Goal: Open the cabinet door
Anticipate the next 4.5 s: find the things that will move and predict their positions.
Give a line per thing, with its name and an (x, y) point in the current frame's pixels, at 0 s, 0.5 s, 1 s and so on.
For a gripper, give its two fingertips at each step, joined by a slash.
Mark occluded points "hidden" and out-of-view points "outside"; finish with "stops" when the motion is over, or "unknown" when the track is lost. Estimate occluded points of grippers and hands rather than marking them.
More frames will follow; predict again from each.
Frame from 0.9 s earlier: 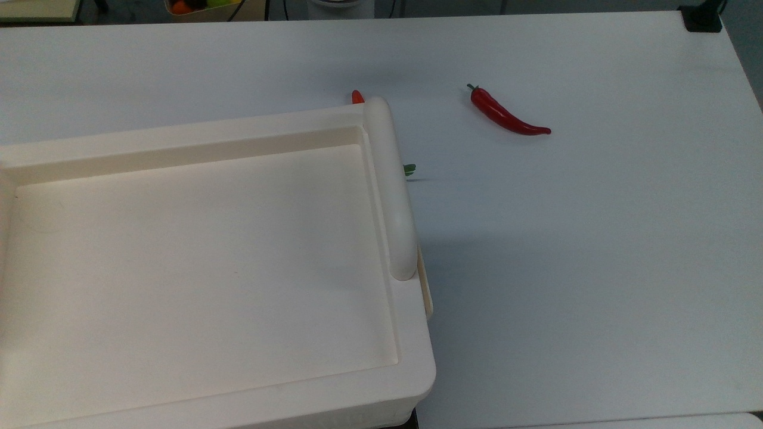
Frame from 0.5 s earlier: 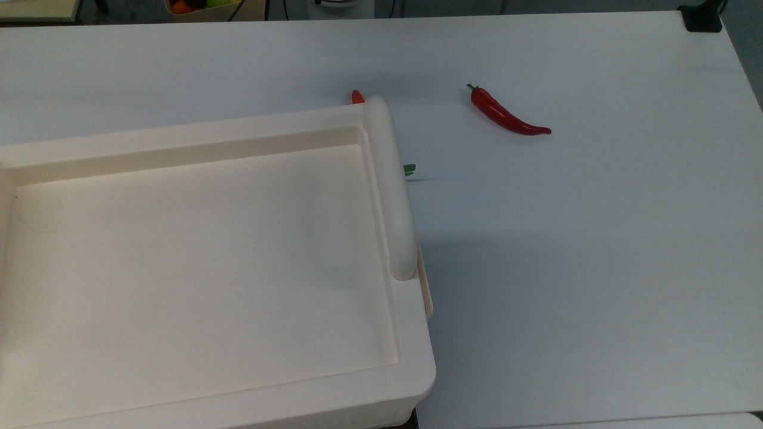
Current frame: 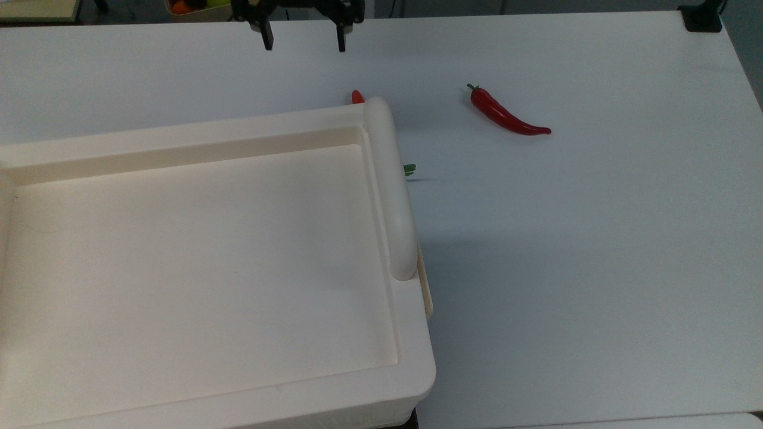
cream cabinet door: hidden hidden hidden hidden hidden (215, 163) (202, 144) (165, 115) (128, 104) (100, 102)
gripper: (273, 47)/(340, 48) (310, 125)/(373, 121) (320, 167)/(380, 163) (322, 177)/(350, 176) (324, 177)/(337, 177) (322, 166)/(335, 166) (286, 103)/(304, 102) outside outside outside

